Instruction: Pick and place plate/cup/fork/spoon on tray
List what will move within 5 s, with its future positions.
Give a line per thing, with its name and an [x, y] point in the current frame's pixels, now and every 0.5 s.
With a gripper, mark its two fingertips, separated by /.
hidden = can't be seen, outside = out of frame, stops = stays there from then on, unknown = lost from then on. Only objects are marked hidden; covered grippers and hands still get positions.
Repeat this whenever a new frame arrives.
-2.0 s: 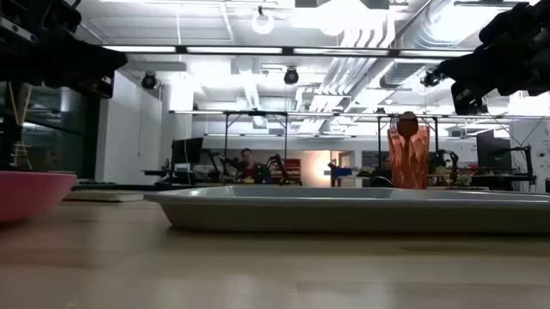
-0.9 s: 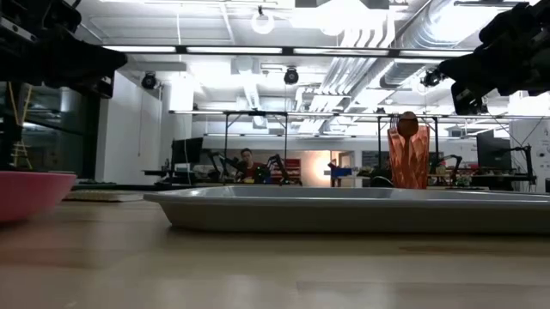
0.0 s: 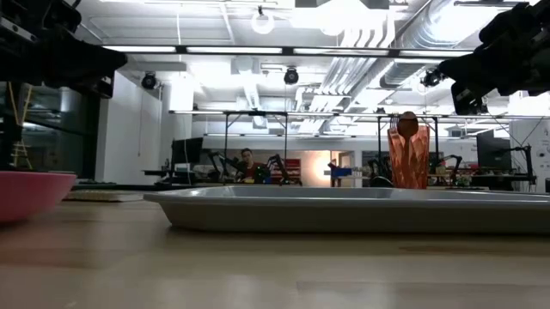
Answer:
robot's left gripper: [126, 60]/[126, 60] [126, 60]/[126, 60] [126, 60]/[126, 60] [126, 60]/[126, 60] [126, 60]/[126, 60] [126, 59]/[126, 59] [132, 59]/[132, 59] [151, 59]/[148, 54] [172, 67]/[160, 49] [86, 146]/[45, 133] [63, 201]/[11, 201]

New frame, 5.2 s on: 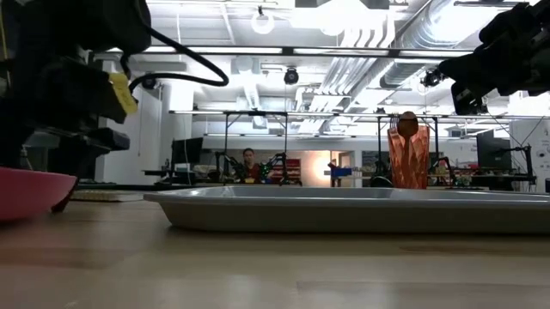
pink plate: [19, 193] [23, 197] [48, 88] [162, 98] [299, 141] [354, 165] [347, 176] [338, 186] stops
robot's left gripper: [54, 212]/outside [49, 186]/[47, 186] [90, 119]/[90, 119] [243, 32]/[243, 31] [307, 128]/[307, 128] [307, 139]/[307, 139] [298, 149]/[300, 150] [307, 84]/[311, 81] [272, 44]/[274, 36] [227, 25]/[226, 16] [228, 36]/[227, 27]
robot's right gripper: [441, 68]/[441, 68] [441, 68]/[441, 68] [441, 68]/[441, 68] [441, 68]/[441, 68] [441, 68]/[441, 68] [441, 68]/[441, 68] [441, 68]/[441, 68] [441, 69]/[441, 69] [441, 72]/[440, 72] [440, 72]/[440, 72] [435, 16]/[435, 16]

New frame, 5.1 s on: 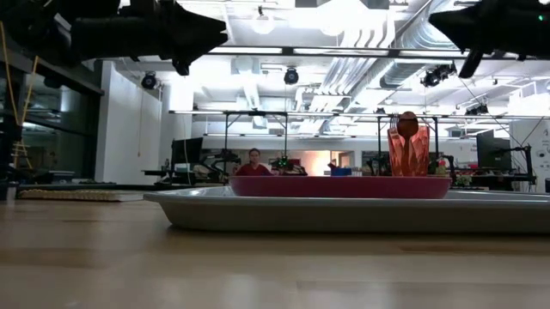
translucent orange cup: [409, 160] [409, 160] [409, 160] [409, 160] [409, 160] [409, 160] [401, 160] [396, 160] [382, 160] [377, 160] [376, 160]
spoon with tan handle: [407, 151] [407, 151] [407, 151] [407, 151] [407, 151] [408, 151] [400, 150] [395, 149] [387, 138] [384, 132] [384, 118]
fork with red handle: [400, 152] [400, 152] [400, 152] [400, 152] [400, 152] [400, 152] [394, 151] [389, 150] [377, 151] stops
robot's right gripper: [428, 18]/[428, 19] [398, 73]/[398, 73] [403, 99]/[410, 99] [403, 121]/[411, 119] [403, 119]/[407, 118] [406, 119]/[409, 118] [408, 117]/[408, 117] [404, 117]/[405, 117] [399, 105]/[399, 105] [397, 96]/[397, 96] [397, 85]/[397, 85]

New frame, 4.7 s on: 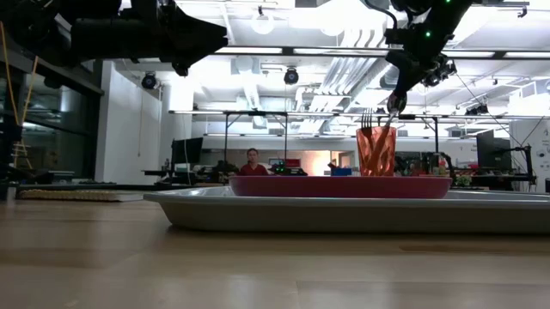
spoon with tan handle: [384, 131] [384, 110] [391, 86] [393, 81] [369, 115] [335, 152] [321, 168] hidden hidden hidden hidden
robot's right gripper: [398, 96]/[398, 96] [399, 76]/[399, 76] [407, 51]/[407, 51] [416, 36]/[416, 36] [382, 93]/[382, 93] [370, 139]/[370, 139] [349, 160]/[349, 160] [349, 175]/[349, 176] [353, 182]/[358, 184] [354, 165]/[357, 167] [361, 190]/[361, 190]

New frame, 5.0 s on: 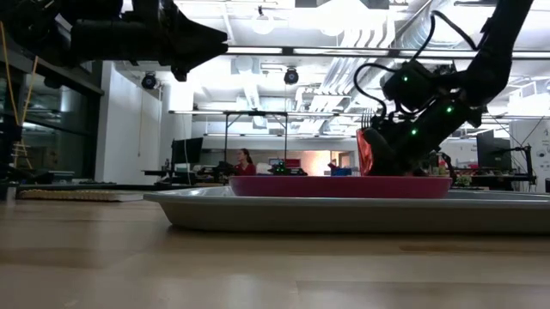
translucent orange cup: [376, 160] hidden [376, 160] [376, 160] [376, 160] [376, 160] [376, 160] [376, 160] [376, 160] [382, 160] [409, 165]
fork with red handle: [373, 149] hidden hidden hidden [373, 149] [373, 149] [373, 149] [373, 149] [375, 150] [379, 150] [386, 147]
robot's right gripper: [361, 190]/[361, 190] [349, 186]/[349, 186] [350, 191]/[350, 191] [354, 190]/[354, 190] [340, 140]/[340, 140] [359, 93]/[364, 96] [366, 114]/[380, 117] [361, 114]/[373, 118] [367, 115]/[371, 116] [372, 116]/[375, 117] [370, 111]/[370, 111]

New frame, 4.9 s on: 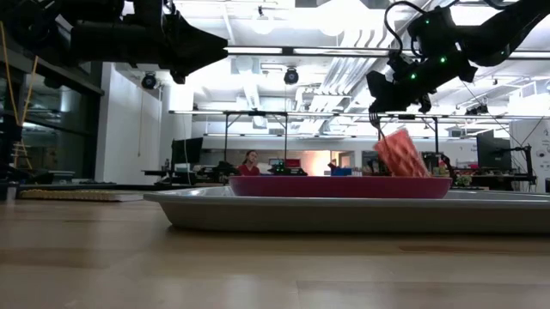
translucent orange cup: [406, 162] [425, 177] [428, 177] stops
fork with red handle: [387, 147] [385, 147] [379, 145] [351, 127] [323, 108] [299, 91] [295, 79] [287, 75] [265, 89] [275, 126] [303, 163]
robot's left gripper: [228, 53]/[228, 45] [228, 53]/[228, 45] [228, 53]/[228, 45] [228, 53]/[228, 45] [253, 62]/[253, 56] [292, 87]/[296, 81] [295, 90]/[295, 86] [290, 95]/[291, 95] [262, 100]/[262, 100] [268, 135]/[268, 135] [291, 171]/[291, 171]
robot's right gripper: [370, 111]/[370, 111] [370, 111]/[370, 111] [364, 109]/[364, 109] [340, 69]/[340, 69] [323, 29]/[323, 29] [313, 25]/[313, 25] [313, 10]/[313, 10] [313, 11]/[312, 12] [318, 15]/[315, 36] [347, 21]/[345, 39] [350, 23]/[348, 41]

